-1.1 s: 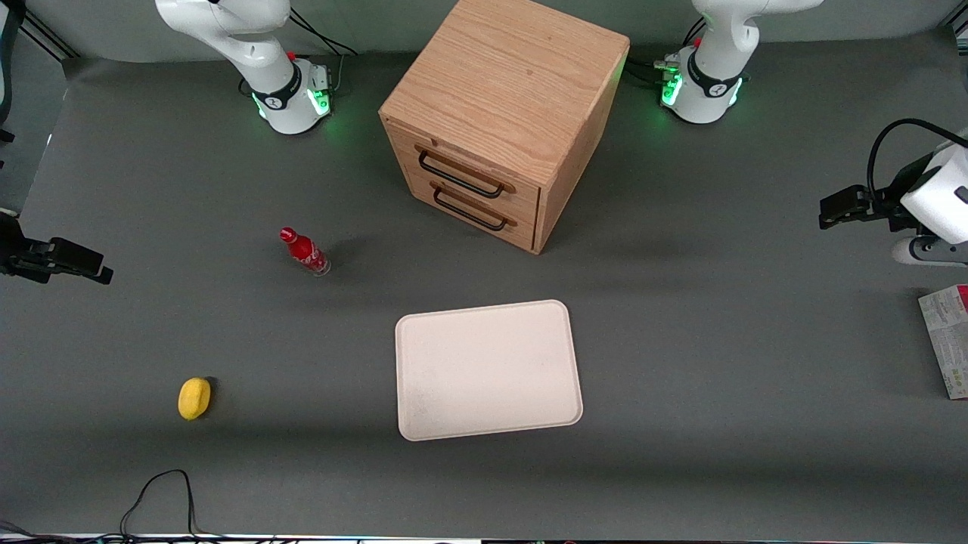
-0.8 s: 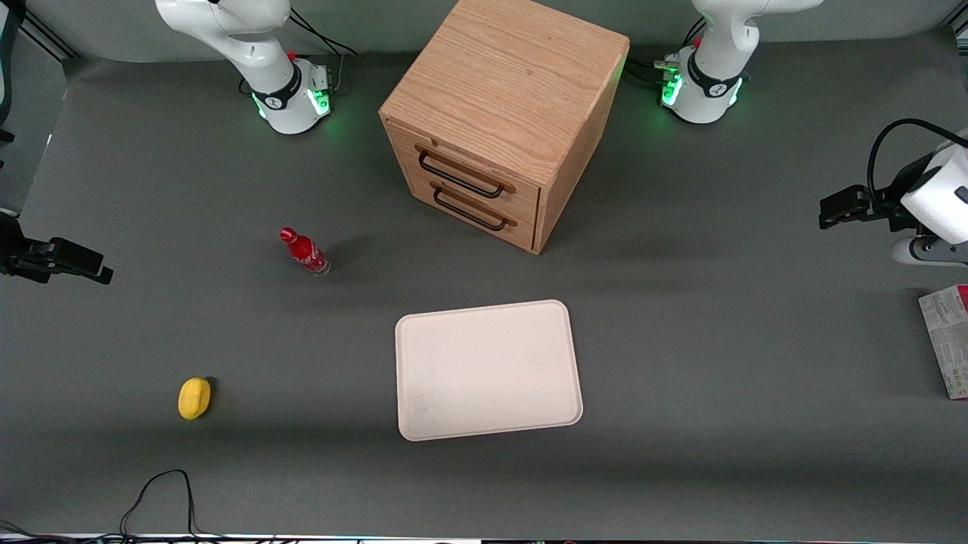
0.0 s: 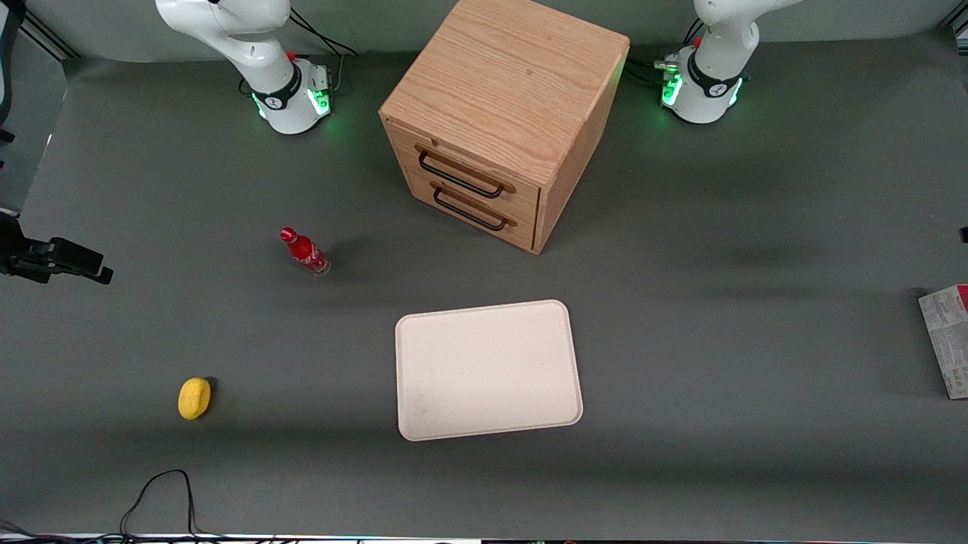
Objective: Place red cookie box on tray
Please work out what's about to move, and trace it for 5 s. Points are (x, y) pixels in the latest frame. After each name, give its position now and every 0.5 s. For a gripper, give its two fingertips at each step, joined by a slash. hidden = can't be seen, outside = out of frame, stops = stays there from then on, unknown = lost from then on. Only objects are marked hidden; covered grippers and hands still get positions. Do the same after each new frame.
red cookie box: (953, 342) (953, 342) (953, 342) (953, 342) (953, 342) (953, 343) hidden hidden hidden (761, 297) (610, 295)
gripper: outside outside outside outside (957, 327)/outside outside outside outside outside (753, 277)/(756, 277) (600, 261)/(603, 260)

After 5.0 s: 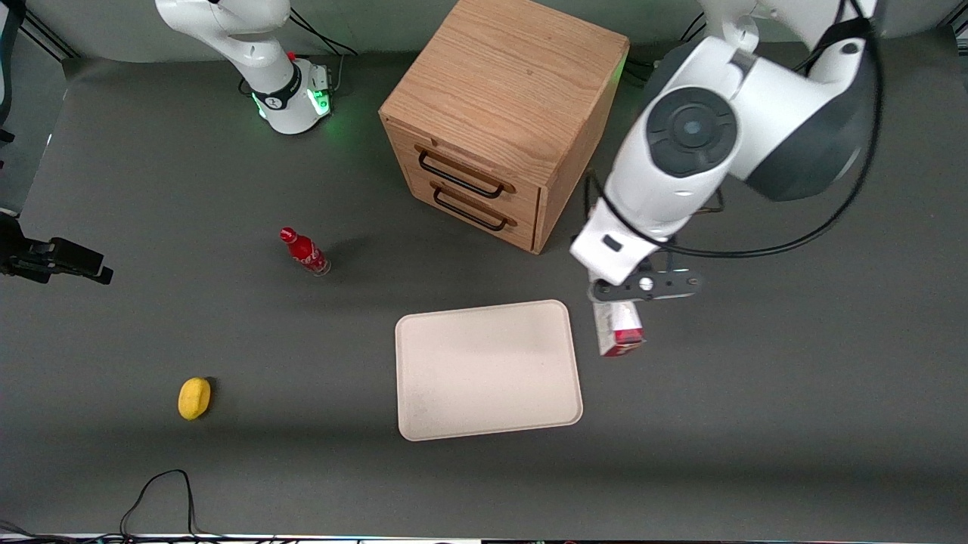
red cookie box: (613, 293) (582, 311) (562, 329) (561, 343) stops
gripper: (608, 261)/(611, 260) (564, 279)/(567, 279) (552, 315)/(554, 315) (556, 331)/(558, 331) (554, 341)/(566, 339) (548, 327)/(592, 320) (590, 247)/(648, 235) (700, 223)/(764, 210) (805, 233)/(868, 225) (839, 244)/(903, 236) (828, 246)/(892, 240)

